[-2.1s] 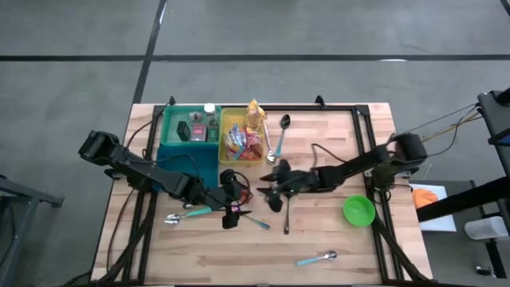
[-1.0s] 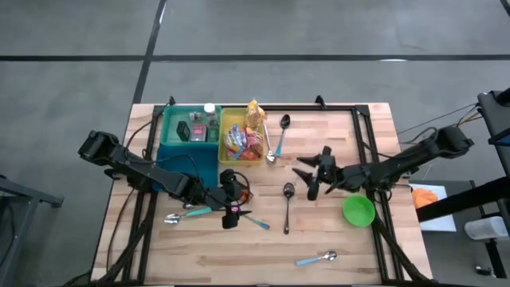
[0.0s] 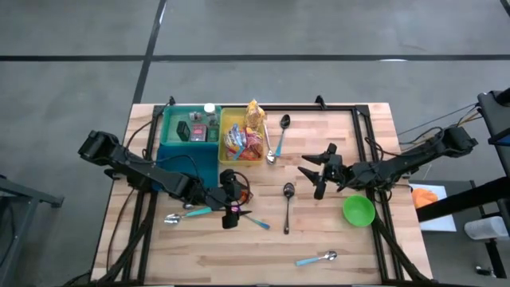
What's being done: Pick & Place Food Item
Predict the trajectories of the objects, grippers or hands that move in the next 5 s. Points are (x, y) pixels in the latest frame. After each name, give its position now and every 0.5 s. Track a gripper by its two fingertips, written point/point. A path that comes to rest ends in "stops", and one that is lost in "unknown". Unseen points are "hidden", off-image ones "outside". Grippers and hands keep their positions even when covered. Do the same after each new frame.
robot's left gripper: (249, 188)/(251, 211) (249, 188)/(251, 211) (248, 189)/(252, 211) (242, 189)/(250, 207) (243, 181)/(254, 197) (242, 177)/(258, 181) (244, 177)/(261, 179) (241, 180)/(258, 174) (235, 188)/(254, 178) (234, 187)/(249, 177) (233, 190)/(246, 178)

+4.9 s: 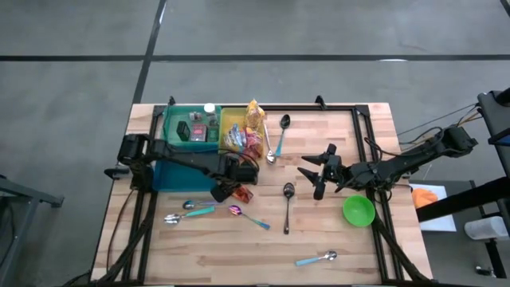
red snack packet: (240, 193) (240, 193) (240, 193) (243, 192) (247, 187) (250, 176) hidden hidden hidden hidden (200, 124)
robot's left gripper: (233, 190)/(246, 178) (233, 191)/(243, 182) (236, 188)/(240, 185) (239, 187)/(239, 186) (245, 182)/(245, 182) (251, 168)/(252, 168) (240, 148)/(240, 148) (217, 129)/(218, 129) (204, 126)/(204, 126) (208, 120)/(208, 120) (208, 124)/(211, 124)

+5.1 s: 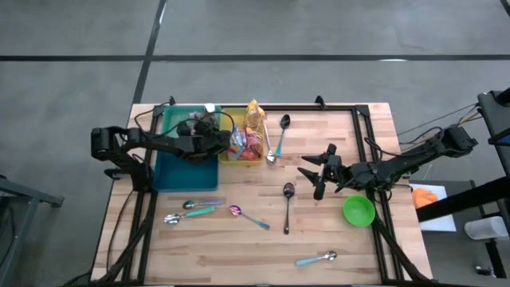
robot's left gripper: (207, 124)/(212, 124) (204, 123)/(214, 124) (202, 119)/(213, 121) (214, 130)/(224, 135) (225, 155)/(232, 163) (225, 177)/(229, 188) (213, 188)/(217, 199) (202, 206)/(206, 216) (191, 202)/(195, 213) (193, 200)/(194, 212) (197, 194)/(198, 205)

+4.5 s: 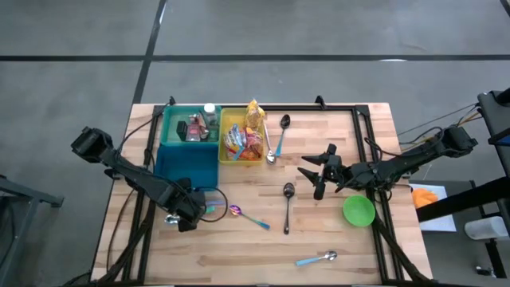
spoon with lavender-blue handle: (203, 203) (203, 203) (203, 203) (203, 203) (202, 203) (203, 202) (203, 198) (198, 184) (192, 170) stops
robot's left gripper: (193, 200)/(194, 211) (197, 194)/(198, 206) (197, 196)/(197, 207) (197, 201)/(197, 204) (197, 202)/(197, 203) (198, 202)/(198, 202) (202, 202)/(202, 202) (191, 183)/(191, 183) (184, 170)/(185, 170) (186, 172)/(186, 172) (188, 173)/(188, 173)

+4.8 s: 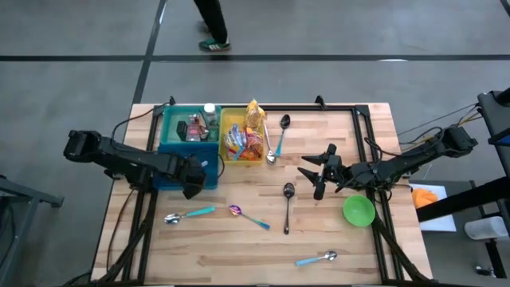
robot's left gripper: (186, 174)/(186, 174) (188, 176)/(188, 176) (188, 176)/(190, 179) (187, 174)/(192, 182) (186, 169)/(193, 178) (192, 179)/(198, 190) (179, 207)/(186, 218) (184, 210)/(189, 222) (182, 209)/(187, 220) stops

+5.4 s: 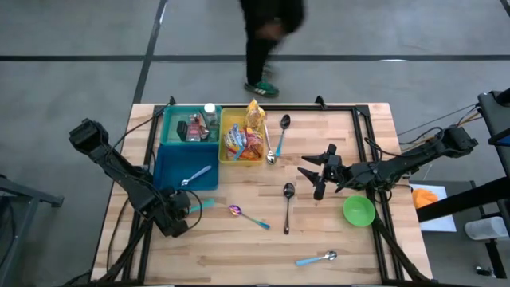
spoon with turquoise handle: (190, 210) (190, 210) (193, 213) (193, 203) (190, 180) (188, 164) (188, 161) (187, 164) (188, 166) stops
robot's left gripper: (185, 212)/(186, 214) (186, 213)/(186, 213) (188, 216)/(188, 217) (187, 207)/(187, 208) (181, 184)/(182, 184) (182, 164)/(182, 165) (181, 161)/(182, 162) (184, 165)/(184, 166) (184, 170)/(185, 170) (184, 169)/(187, 172) (183, 164)/(189, 171)

